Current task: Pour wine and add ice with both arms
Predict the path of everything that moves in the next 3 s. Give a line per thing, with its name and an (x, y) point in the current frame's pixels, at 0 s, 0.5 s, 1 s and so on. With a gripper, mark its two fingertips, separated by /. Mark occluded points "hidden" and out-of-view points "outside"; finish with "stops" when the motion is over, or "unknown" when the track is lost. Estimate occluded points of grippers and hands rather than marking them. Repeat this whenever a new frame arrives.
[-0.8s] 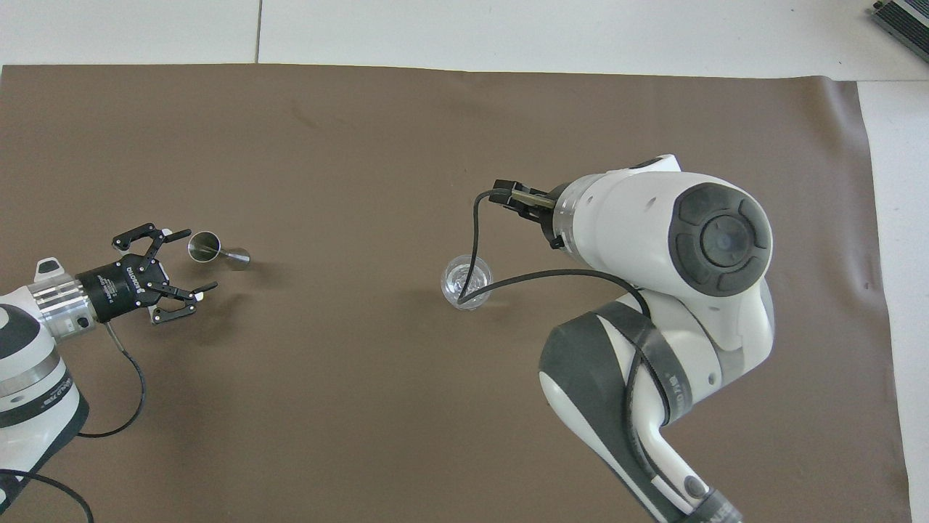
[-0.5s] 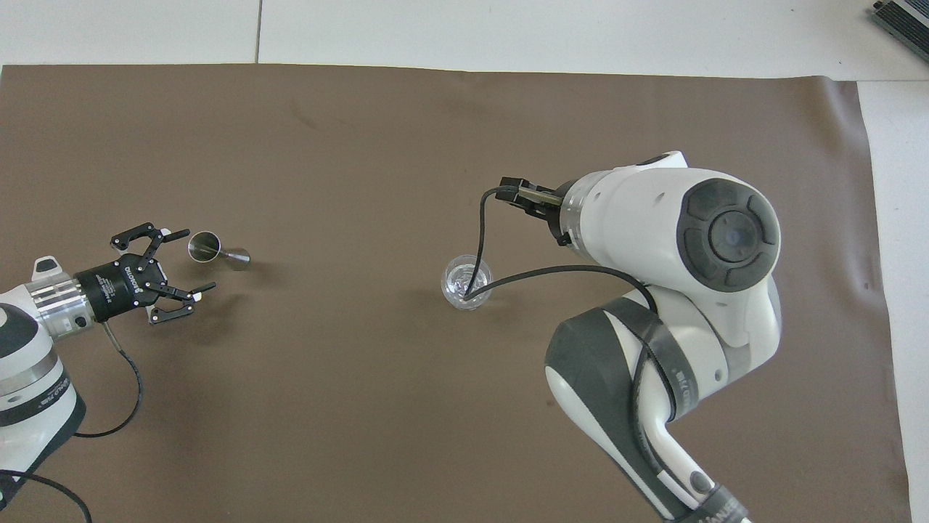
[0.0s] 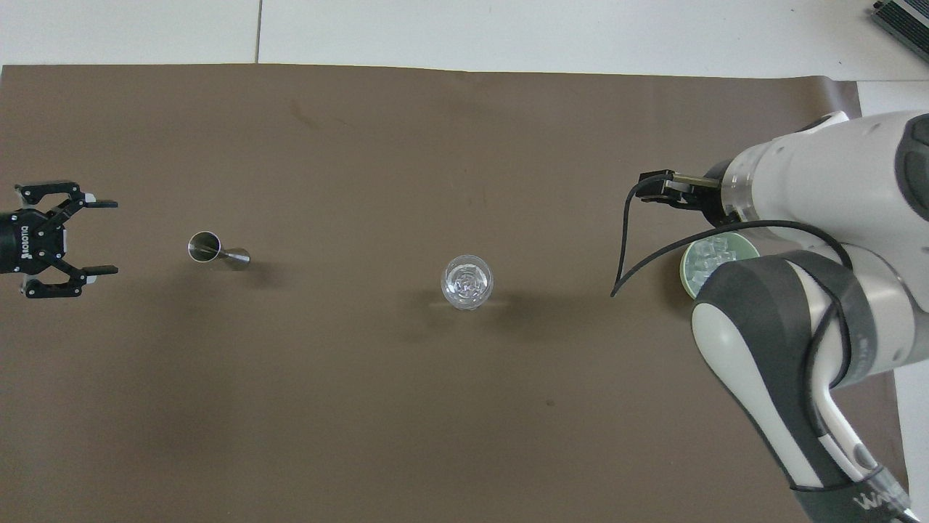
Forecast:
robot's left gripper: (111, 204)/(112, 264) (61, 186)/(42, 248) (29, 161)/outside outside (28, 234)/outside (48, 261)/outside (55, 270)/outside
robot's right gripper: (710, 209)/(645, 194) (767, 231)/(698, 216) (843, 255)/(769, 247) (900, 259)/(821, 252) (897, 269)/(818, 262) (889, 269)/(810, 263) (890, 269)/(810, 263)

